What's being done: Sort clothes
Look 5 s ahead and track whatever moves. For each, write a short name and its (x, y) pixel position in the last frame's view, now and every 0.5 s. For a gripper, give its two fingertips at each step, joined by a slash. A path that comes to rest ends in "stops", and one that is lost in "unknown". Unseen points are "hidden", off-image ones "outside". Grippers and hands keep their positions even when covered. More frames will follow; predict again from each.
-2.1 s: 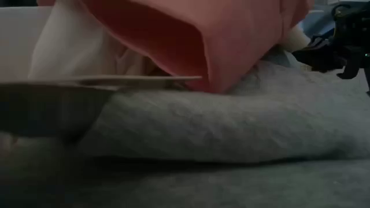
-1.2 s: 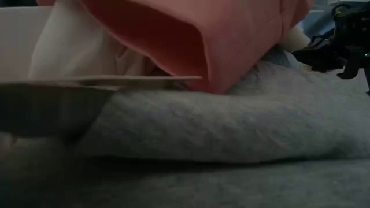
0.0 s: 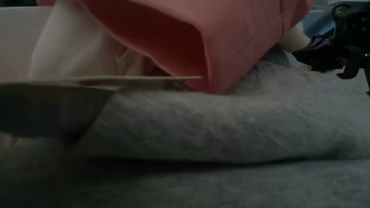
robot's left gripper: (89, 43)/(89, 43) (89, 43)/(89, 43) (89, 43)/(89, 43) (90, 21)/(90, 21) outside outside outside outside outside outside outside
robot's right gripper: (288, 56)/(287, 56) (288, 56)/(287, 56) (288, 56)/(287, 56) (288, 56)/(287, 56) (288, 56)/(287, 56) (289, 52)/(289, 52) (309, 0)/(308, 1) outside outside outside outside

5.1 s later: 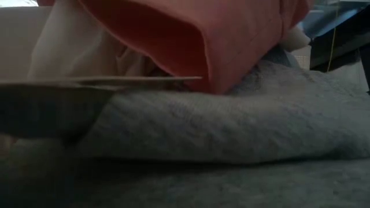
coral pink garment: (205, 29) (206, 28) (214, 22) hidden hidden hidden hidden hidden hidden hidden hidden
robot's right gripper: outside (242, 16)/(213, 5) (216, 16)/(210, 11) outside outside outside (225, 5)/(225, 4) (224, 48)/(223, 47) (223, 43)/(220, 36) (241, 28)/(234, 26) (241, 24)/(233, 24)

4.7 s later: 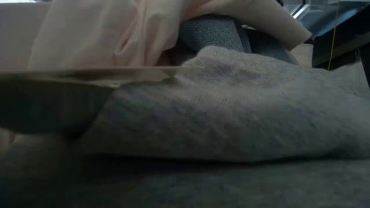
robot's left gripper: outside outside outside outside outside outside outside outside outside (132, 4)/(132, 4) (132, 4)/(132, 4)
robot's right gripper: (244, 31)/(238, 28) outside/(221, 0) outside outside outside outside outside outside outside outside outside

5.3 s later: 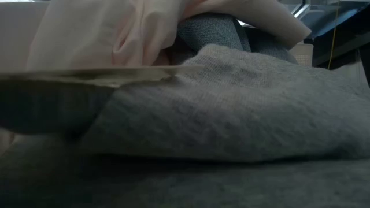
robot's right gripper: outside (189, 0)/outside (197, 29)/(196, 28) (199, 39)/(199, 38) (201, 42)/(200, 40) (194, 31)/(191, 31) outside outside outside outside (143, 27)/(120, 24)

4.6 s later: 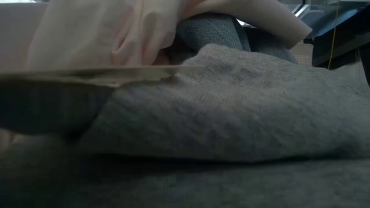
pale pink garment: (128, 39) (124, 39) (124, 38) (104, 34) (160, 41) (187, 49) (191, 52) stops
grey sweatpants: (202, 137) (202, 136) (202, 136) (202, 135) (201, 142) (199, 149) stops
robot's left gripper: (129, 11)/(129, 11) (129, 11)/(129, 11) (129, 12)/(129, 12) (128, 13)/(128, 13) (128, 14)/(128, 14) (128, 14)/(128, 14) (128, 14)/(128, 14) (128, 14)/(128, 14) (126, 17)/(126, 17) (126, 18)/(126, 18) (120, 15)/(120, 15)
robot's right gripper: (145, 4)/(114, 0) (140, 29)/(125, 27) (130, 5)/(127, 4) outside outside outside outside (236, 29)/(236, 28) (239, 54)/(239, 53) (238, 34)/(235, 35) outside

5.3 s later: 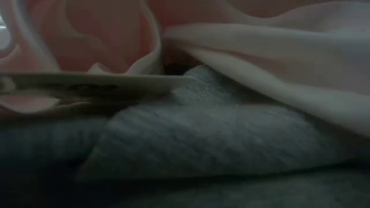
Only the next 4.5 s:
pale pink garment: (191, 52) (190, 53) (145, 64) (70, 83) (54, 88) (49, 94) (39, 110) (46, 101) stops
grey sweatpants: (199, 151) (199, 152) (163, 148) (104, 139) (91, 137) (87, 133) (71, 121) (52, 117) (49, 116) (49, 116)
light blue jeans: hidden hidden hidden (119, 65) (117, 61) (114, 62) (104, 73) (116, 77) stops
navy plaid pants: hidden hidden hidden (176, 120) (175, 120) (169, 120) (150, 119) (141, 117) stops
robot's left gripper: (123, 5)/(123, 5) outside outside outside (114, 12)/(114, 12) (114, 11)/(114, 11) (114, 12)/(114, 12) (87, 28)/(87, 28) (47, 29)/(47, 29) outside
robot's right gripper: (294, 8)/(261, 6) outside/(346, 56) (176, 88)/(170, 76) (132, 86)/(135, 76) (208, 67)/(180, 56) (148, 134)/(138, 107) (108, 97)/(114, 83) (147, 80)/(137, 63) (219, 119)/(202, 97) (242, 136)/(228, 110)

